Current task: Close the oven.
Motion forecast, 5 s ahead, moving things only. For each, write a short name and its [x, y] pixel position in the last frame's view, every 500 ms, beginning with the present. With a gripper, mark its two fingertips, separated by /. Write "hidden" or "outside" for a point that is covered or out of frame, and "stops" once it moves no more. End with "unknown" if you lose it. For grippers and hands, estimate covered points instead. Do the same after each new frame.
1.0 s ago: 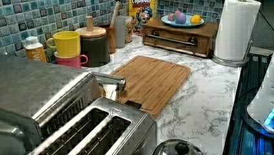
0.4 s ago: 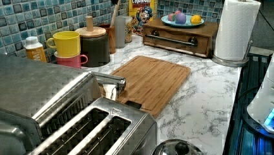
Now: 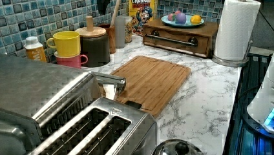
glass oven door with handle: [81, 92] [81, 92] [81, 92] [81, 92] [81, 92] [81, 92] [81, 92] [81, 92] [81, 92] [80, 90] [79, 87]
black robot gripper: [101, 15]/[104, 12] [98, 33]/[101, 29] [101, 50]/[104, 46] [99, 67]/[102, 62] [95, 77]/[99, 73] [95, 78]/[98, 74] [94, 79]/[97, 75] [93, 80]/[96, 77] [93, 79]/[96, 76] [91, 74]/[94, 72] [86, 67]/[89, 65]

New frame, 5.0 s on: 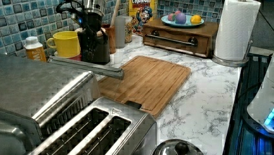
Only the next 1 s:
glass oven door with handle: [79, 87] [74, 83] [66, 82]
black robot gripper: [86, 67]/[89, 65] [71, 59]/[74, 57] [49, 55]/[52, 53]

